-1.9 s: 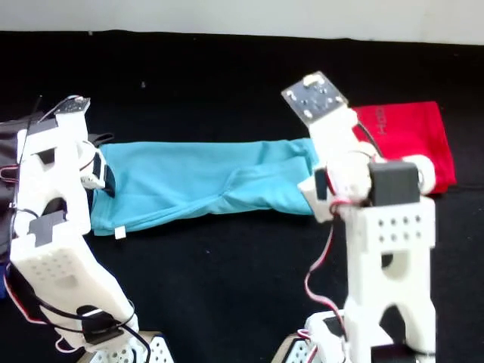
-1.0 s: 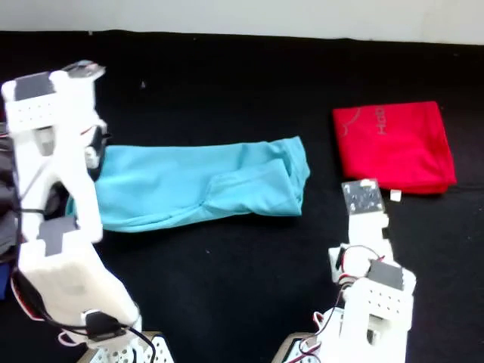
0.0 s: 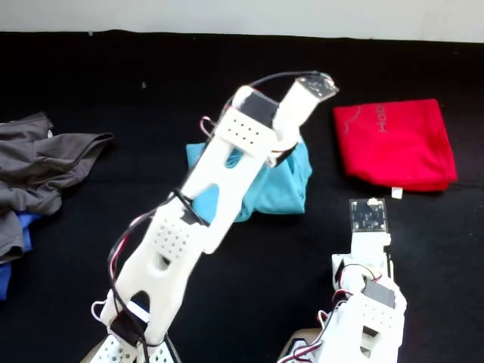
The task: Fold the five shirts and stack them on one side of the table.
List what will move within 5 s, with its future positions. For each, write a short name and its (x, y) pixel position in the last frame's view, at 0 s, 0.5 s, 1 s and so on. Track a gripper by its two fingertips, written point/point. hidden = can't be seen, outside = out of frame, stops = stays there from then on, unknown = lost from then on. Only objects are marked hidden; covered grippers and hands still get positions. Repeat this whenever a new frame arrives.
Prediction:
left gripper: (271, 171)/(267, 167) (264, 155)/(253, 151) (236, 178)/(228, 174) (279, 179)/(270, 174) (288, 171)/(280, 167) (294, 164)/(287, 160) (301, 165)/(294, 162) (299, 169)/(292, 165) (297, 172)/(290, 168) (301, 175)/(295, 171) (307, 179)/(301, 174)

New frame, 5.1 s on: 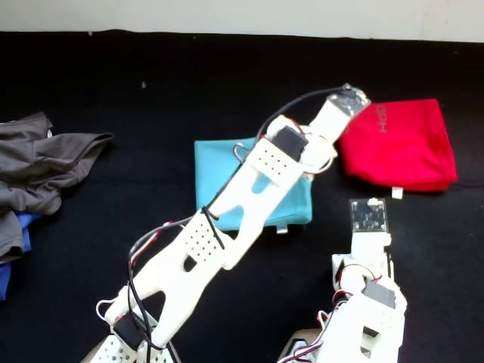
turquoise shirt: (254, 183) (253, 183) (262, 180) (262, 181) (261, 181) (261, 181) (261, 181) (259, 181) (275, 176) (303, 167) (330, 159)
left gripper: (309, 179)/(302, 175) (291, 177)/(285, 173) (304, 186)/(298, 182) (300, 180)/(294, 176) (253, 153)/(246, 150) (191, 189)/(183, 187) (127, 242)/(119, 241) stops
right gripper: (354, 276)/(361, 276) (354, 276)/(361, 276) (354, 276)/(361, 276) (354, 276)/(361, 276) (367, 247)/(380, 246) (339, 207)/(359, 206) (300, 167)/(327, 165) (292, 169)/(309, 168) (306, 162)/(317, 161) (335, 148)/(344, 147) (365, 134)/(371, 134)

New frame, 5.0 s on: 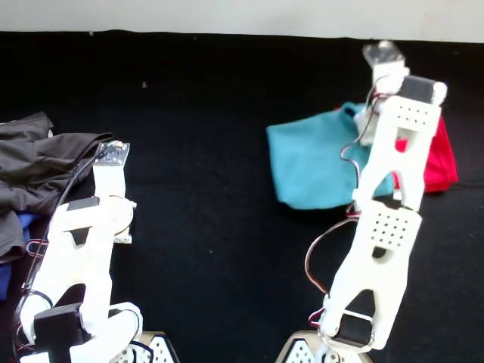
turquoise shirt: (330, 159) (359, 152) (388, 144) (395, 142) stops
left gripper: (128, 244)/(120, 243) (128, 244)/(120, 243) (128, 244)/(120, 243) (128, 244)/(120, 243) (128, 244)/(120, 243) (128, 244)/(120, 243) (128, 244)/(120, 243) (128, 244)/(120, 243) (71, 231)/(60, 242) (14, 219)/(0, 242) outside
right gripper: (365, 134)/(371, 134) (394, 130)/(400, 130) (423, 127)/(429, 126) (440, 121)/(452, 121) (437, 120)/(454, 120) (425, 126)/(443, 126) (438, 126)/(456, 126) (456, 101)/(474, 104) (443, 96)/(461, 99) (424, 100)/(442, 103) (397, 131)/(416, 132)

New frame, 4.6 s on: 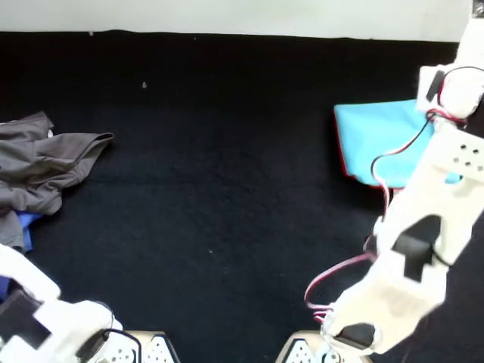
gray printed shirt: (32, 175) (32, 175) (44, 175) (99, 174) (157, 200) stops
left gripper: outside outside (28, 216)/(24, 219) (149, 198)/(143, 198) (214, 221)/(194, 213) (181, 233)/(160, 228) (185, 234)/(168, 229) (164, 217)/(154, 214) (143, 215)/(131, 215) (192, 230)/(172, 225) (190, 227)/(176, 223)
right gripper: (422, 104)/(439, 106) (391, 138)/(410, 138) (366, 166)/(386, 164) (366, 166)/(386, 164) (366, 166)/(386, 164) (365, 165)/(386, 163) (365, 165)/(386, 163) (365, 164)/(386, 162) (357, 161)/(377, 158) (347, 166)/(368, 163) (347, 166)/(368, 163)

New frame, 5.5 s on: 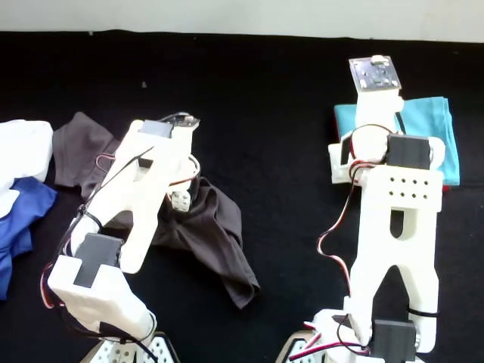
gray printed shirt: (157, 200) (157, 200) (153, 208) (137, 223) (130, 226) (134, 223) (160, 207) (209, 176) (220, 195) (220, 222) (220, 222)
left gripper: (179, 219)/(174, 218) (178, 221)/(173, 219) (77, 217)/(72, 218) (8, 247)/(5, 251) (0, 251)/(0, 256) (6, 243)/(5, 247) (33, 212)/(29, 215) (77, 166)/(73, 168) (108, 231)/(104, 233) (59, 234)/(54, 237) (56, 236)/(52, 239)
right gripper: (347, 166)/(368, 163) (347, 166)/(368, 163) (324, 155)/(344, 151) (226, 150)/(248, 140) (166, 189)/(180, 179) (187, 176)/(193, 172) (262, 143)/(268, 141) (349, 141)/(355, 141) (371, 216)/(377, 216) (363, 218)/(385, 212) (249, 172)/(270, 162)

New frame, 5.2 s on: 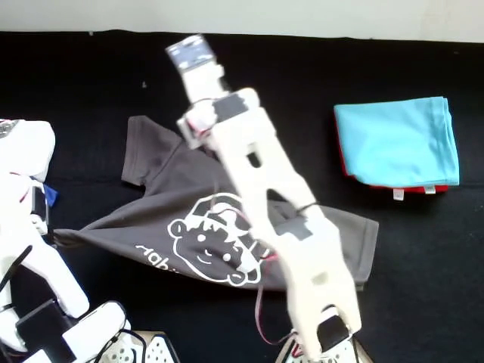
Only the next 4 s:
gray printed shirt: (220, 222) (219, 222) (219, 222) (225, 195) (235, 188) (242, 189) (236, 220) (233, 237) (233, 240)
left gripper: (55, 236)/(51, 239) (49, 238)/(45, 241) (49, 238)/(45, 241) (56, 179)/(51, 182) (80, 178)/(75, 181) (101, 185)/(96, 187) (111, 221)/(106, 222) (116, 235)/(111, 236) (117, 235)/(112, 236)
right gripper: (203, 154)/(225, 142) (160, 177)/(179, 163) (166, 168)/(172, 163) (231, 112)/(237, 109) (268, 115)/(274, 113) (298, 138)/(305, 135) (302, 237)/(311, 231) (306, 267)/(325, 255) (307, 262)/(332, 249)

